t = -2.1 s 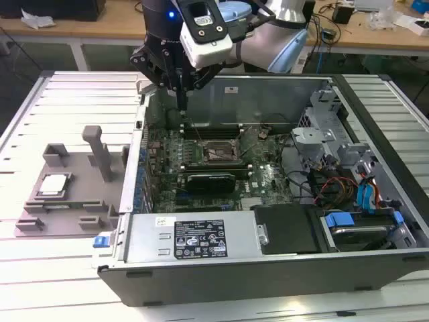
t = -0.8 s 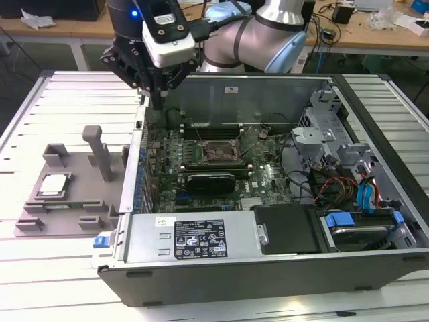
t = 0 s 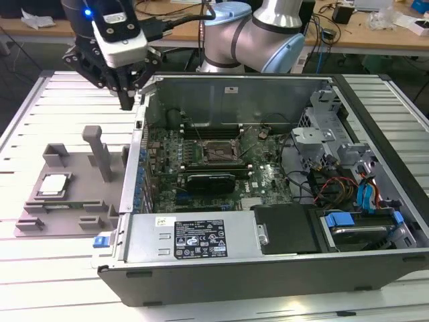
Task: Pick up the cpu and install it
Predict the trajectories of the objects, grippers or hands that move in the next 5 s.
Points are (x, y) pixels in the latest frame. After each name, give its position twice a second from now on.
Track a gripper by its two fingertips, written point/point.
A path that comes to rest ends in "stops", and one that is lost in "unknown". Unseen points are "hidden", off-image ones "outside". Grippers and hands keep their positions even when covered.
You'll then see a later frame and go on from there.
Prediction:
gripper: (138, 112)/(137, 112) (114, 112)/(113, 112) (107, 112)/(107, 112) (98, 112)/(98, 112) (85, 112)/(85, 112) (72, 112)/(71, 112) (60, 113)/(60, 113) (46, 113)/(46, 113) (33, 113)/(33, 113) (19, 113)/(19, 113) (8, 113)/(7, 113)

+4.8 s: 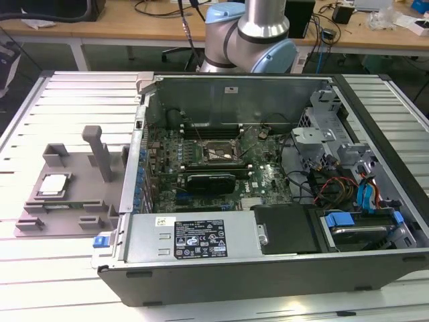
gripper: (10, 113)/(10, 113) (6, 113)/(6, 113) (6, 113)/(5, 113) (6, 113)/(5, 113) (10, 113)/(1, 113) (18, 113)/outside (21, 113)/outside (20, 116)/outside stops

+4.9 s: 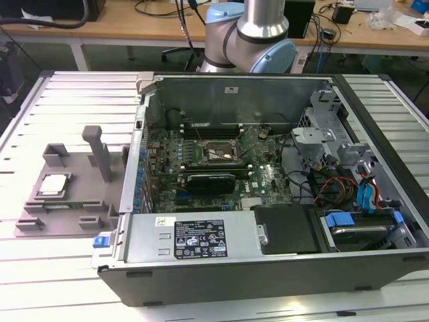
gripper: (19, 119)/outside (22, 121)/outside (26, 125)/outside (28, 128)/outside (30, 131)/outside (31, 134)/outside (33, 136)/outside (36, 142)/(4, 141) (41, 145)/(8, 145) (42, 147)/(10, 147) (44, 149)/(12, 149)

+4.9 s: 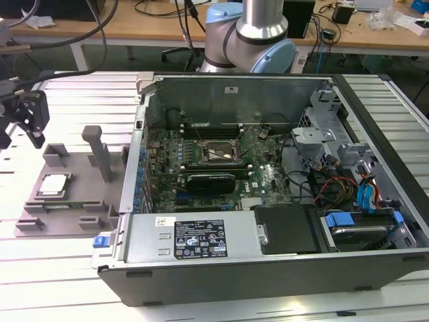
gripper: (43, 149)/(12, 149) (45, 152)/(14, 152) (48, 155)/(17, 155) (50, 158)/(20, 158) (53, 163)/(24, 164) (55, 167)/(26, 167) (58, 171)/(29, 171) (60, 174)/(32, 175) (62, 178)/(34, 178) (64, 181)/(37, 182) (65, 182)/(39, 183)

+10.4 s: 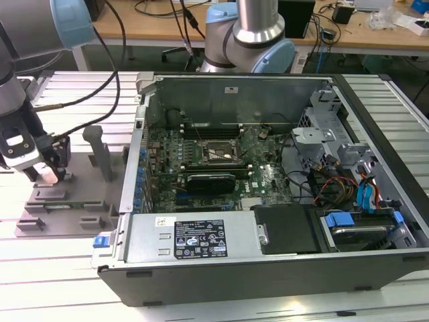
silver CPU chip: (48, 176) (45, 172) (42, 168) (40, 164) (35, 156) (29, 148) (20, 136) (13, 125) (8, 116) (7, 113) (13, 113)
gripper: (62, 180)/(38, 181) (60, 176)/(35, 177) (57, 172)/(32, 173) (56, 167)/(30, 168) (53, 161)/(26, 162) (48, 153)/(20, 154) (42, 142)/(13, 143) (33, 128)/(3, 129) (28, 119)/outside (28, 119)/outside (41, 119)/(9, 119)

